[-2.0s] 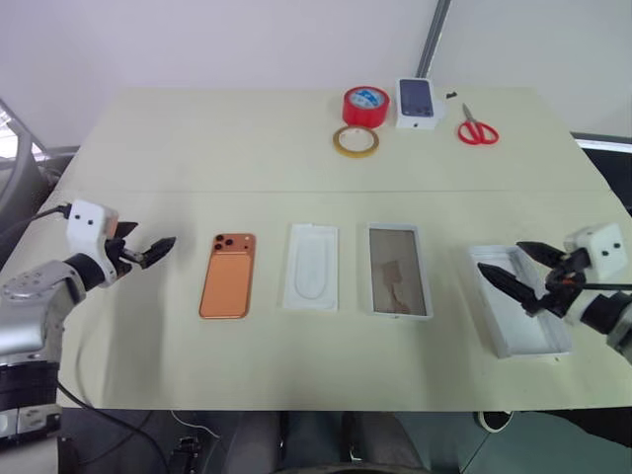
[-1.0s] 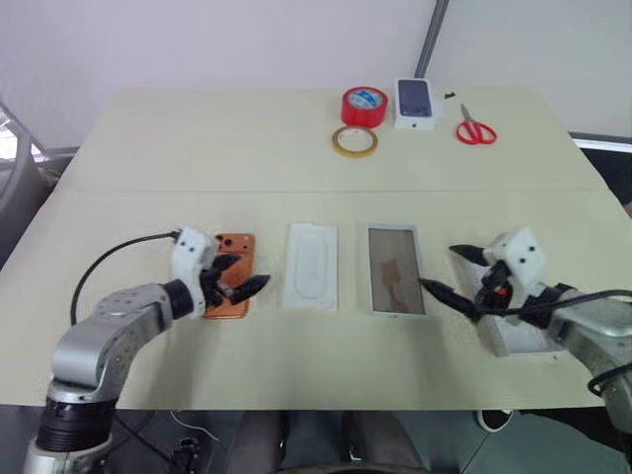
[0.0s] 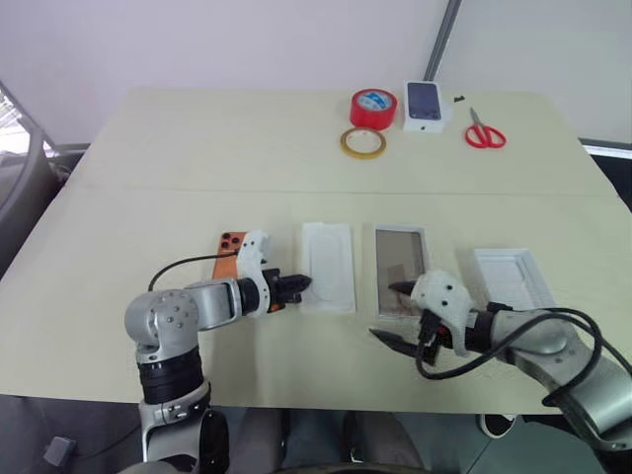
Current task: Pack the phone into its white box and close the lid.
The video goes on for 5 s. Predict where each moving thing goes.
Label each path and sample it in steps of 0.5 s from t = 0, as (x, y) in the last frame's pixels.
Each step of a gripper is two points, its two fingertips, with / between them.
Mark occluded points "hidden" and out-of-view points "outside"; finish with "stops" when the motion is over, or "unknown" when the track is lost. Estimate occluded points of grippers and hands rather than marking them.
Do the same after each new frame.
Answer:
white insert tray: (328, 268) (301, 236) (282, 206) (299, 225) (339, 250) (340, 257) stops
white box base with brown interior: (403, 272) (408, 273) (340, 256) stops
left gripper: (311, 280)/(302, 293) (286, 251)/(281, 256) (269, 223)/(265, 228) (284, 240)/(279, 246) (322, 263)/(317, 270) (331, 255)/(317, 264) (292, 255)/(274, 242) (278, 279)/(264, 260) (278, 285)/(263, 266) (250, 243)/(218, 232) (233, 261)/(205, 265)
right gripper: (369, 329)/(388, 286) (385, 319)/(389, 312) (320, 302)/(324, 295) (333, 309)/(339, 274) (372, 295)/(385, 262) (374, 284)/(387, 252) (365, 249)/(366, 246) (316, 238)/(318, 235) (327, 240)/(329, 237) (304, 240)/(306, 236) (263, 277)/(264, 274)

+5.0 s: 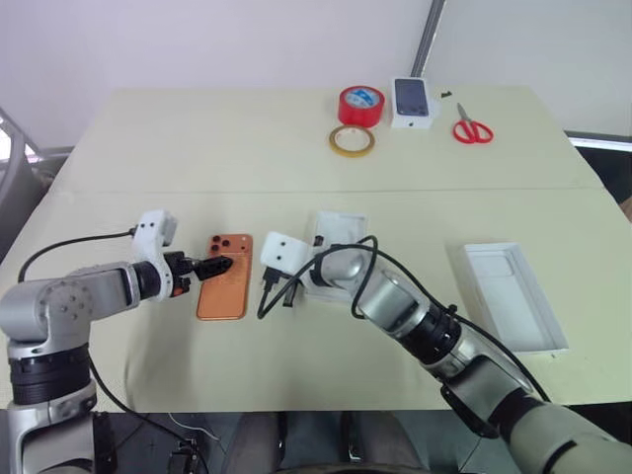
orange phone: (227, 276) (240, 277) (242, 277) (240, 280) (244, 277) (276, 259) (326, 243) (347, 255) (344, 258) stops
left gripper: (233, 261)/(205, 265) (249, 276)/(222, 283) (264, 281)/(239, 288) (254, 275)/(236, 283) (239, 275)/(233, 282) (268, 256)/(263, 262) (319, 240)/(313, 245) (342, 251)/(335, 256) (352, 242)/(326, 257) (297, 228)/(292, 233) (315, 257)/(312, 260)
right gripper: (263, 277)/(264, 274) (259, 282)/(260, 278) (258, 286)/(259, 282) (257, 285)/(258, 281) (278, 264)/(279, 260) (327, 254)/(329, 251) (377, 262)/(379, 259) (398, 265)/(400, 262) (396, 266)/(398, 263) (395, 267)/(397, 264) (375, 262)/(376, 259)

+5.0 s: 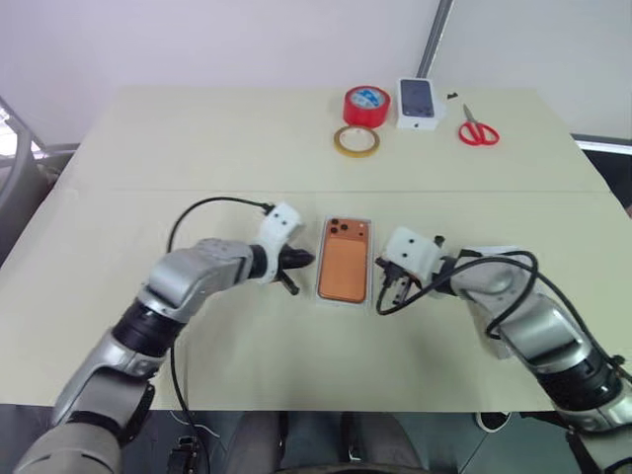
orange phone: (343, 260) (395, 282) (440, 303) (438, 302) stops
white box base with brown interior: (343, 261) (394, 283) (440, 304) (438, 303) stops
white box lid with orange phone picture: (517, 300) (524, 305) (529, 309) (527, 307) (524, 304) (524, 304) (512, 259) (389, 253) (380, 292) (405, 300) (432, 309)
left gripper: (315, 257)/(312, 260) (364, 284)/(361, 286) (408, 307)/(405, 309) (387, 294)/(384, 296) (354, 283)/(351, 286) (350, 303)/(347, 306) (336, 277)/(334, 280) (328, 249)/(326, 252) (344, 266)/(342, 269) (391, 283)/(388, 285) (408, 292)/(405, 294)
right gripper: (375, 262)/(376, 259) (423, 289)/(424, 286) (466, 314)/(467, 310) (478, 308)/(482, 302) (488, 299)/(499, 293) (475, 308)/(491, 310) (477, 263)/(485, 266) (370, 251)/(376, 258) (364, 281)/(371, 288) (429, 257)/(442, 265) (486, 264)/(492, 268)

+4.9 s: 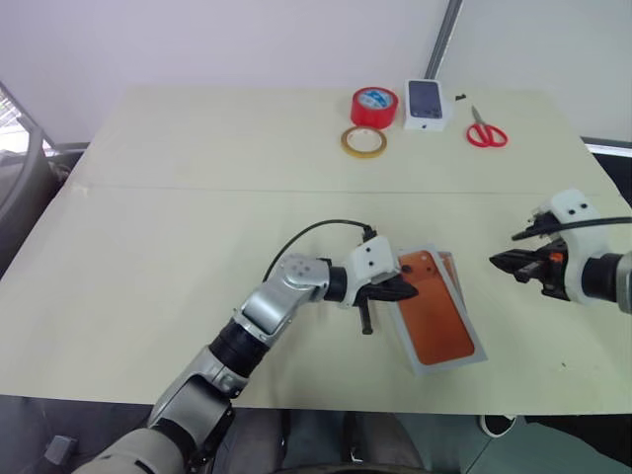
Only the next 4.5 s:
white box lid with orange phone picture: (432, 309) (432, 309) (432, 309) (436, 300) (445, 296) (445, 296) (444, 296) (440, 298) (436, 297) (440, 299)
left gripper: (418, 290)/(415, 293) (368, 297)/(366, 299) (387, 313)/(384, 316) (398, 296)/(396, 299) (405, 291)/(403, 294) (405, 291)/(403, 294) (391, 275)/(388, 277) (417, 260)/(414, 263) (389, 251)/(386, 254) (236, 225)/(234, 229)
right gripper: (489, 259)/(496, 264) (473, 288)/(477, 285) (463, 300)/(465, 296) (467, 301)/(469, 298) (477, 298)/(479, 295) (476, 297)/(478, 294) (487, 296)/(489, 293) (460, 330)/(462, 327) (455, 306)/(457, 303) (491, 240)/(493, 236)

